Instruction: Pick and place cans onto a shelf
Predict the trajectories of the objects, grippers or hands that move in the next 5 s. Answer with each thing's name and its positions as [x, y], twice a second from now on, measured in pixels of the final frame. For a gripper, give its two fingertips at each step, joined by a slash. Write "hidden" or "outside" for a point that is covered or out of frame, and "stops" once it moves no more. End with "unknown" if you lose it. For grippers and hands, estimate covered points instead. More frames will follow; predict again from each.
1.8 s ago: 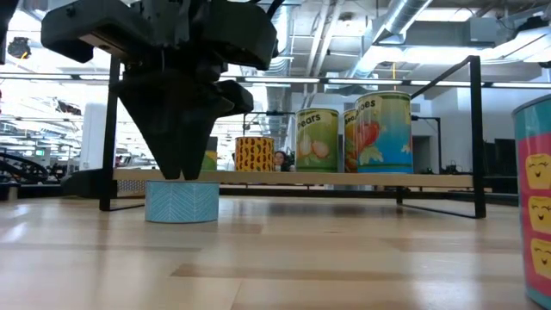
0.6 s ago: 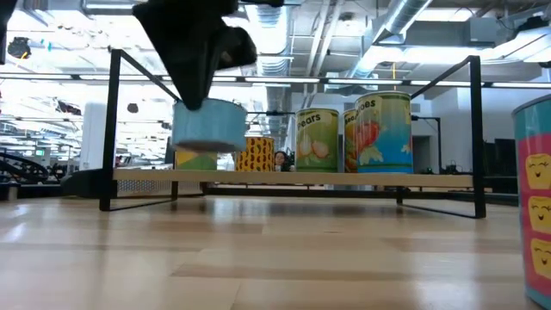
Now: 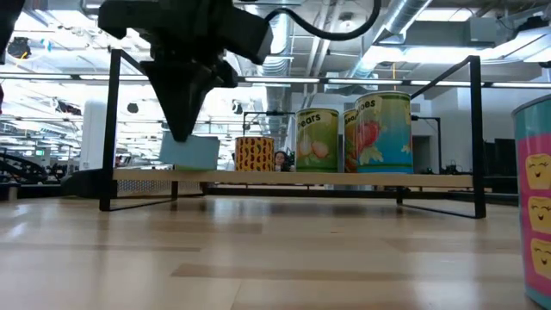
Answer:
short light blue patterned can: [189, 152] [181, 155] stops
robot's left gripper: [180, 140]/[180, 140] [175, 147]/[175, 147] [180, 149]/[180, 149] [173, 151]/[172, 151] [176, 150]/[174, 150] [175, 128]/[173, 128] [171, 98]/[169, 98] [157, 26]/[157, 26] outside stops

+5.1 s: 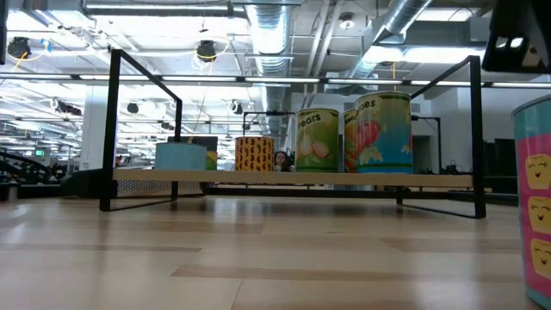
pink and teal corn can: [547, 203] hidden hidden hidden hidden hidden [254, 97] [254, 132] [251, 144] stops
robot's right gripper: outside outside outside outside outside outside [255, 86]/[255, 87] [254, 128]/[254, 129] [247, 127]/[249, 129] [243, 126]/[246, 129] [241, 125]/[244, 128]

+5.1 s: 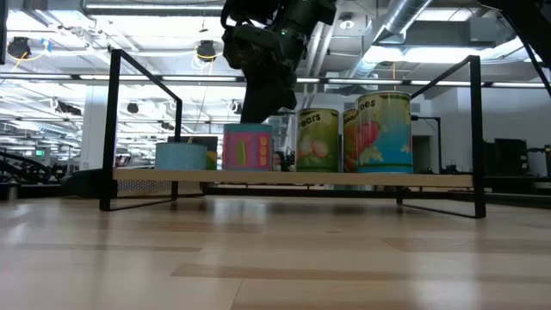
robot's left gripper: outside outside outside outside outside outside outside outside [134, 46]/[132, 41] [143, 52]/[140, 48] [149, 67]/[147, 64]
robot's right gripper: [241, 124]/[245, 129] [240, 118]/[249, 128] [258, 42]/[263, 58] outside outside outside outside outside [415, 2]/[401, 22] [425, 15]/[407, 34] [437, 12]/[416, 28]

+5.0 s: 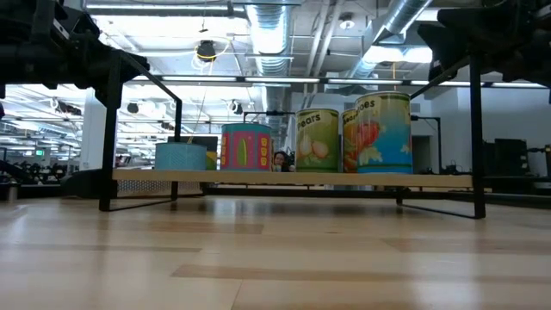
robot's left gripper: [149, 68]/[147, 65] [151, 82]/[150, 79] stops
robot's right gripper: [437, 13]/[416, 28] [435, 28]/[415, 42] [435, 32]/[414, 46] [443, 13]/[422, 29] [439, 54]/[424, 65] [444, 70]/[431, 79] stops

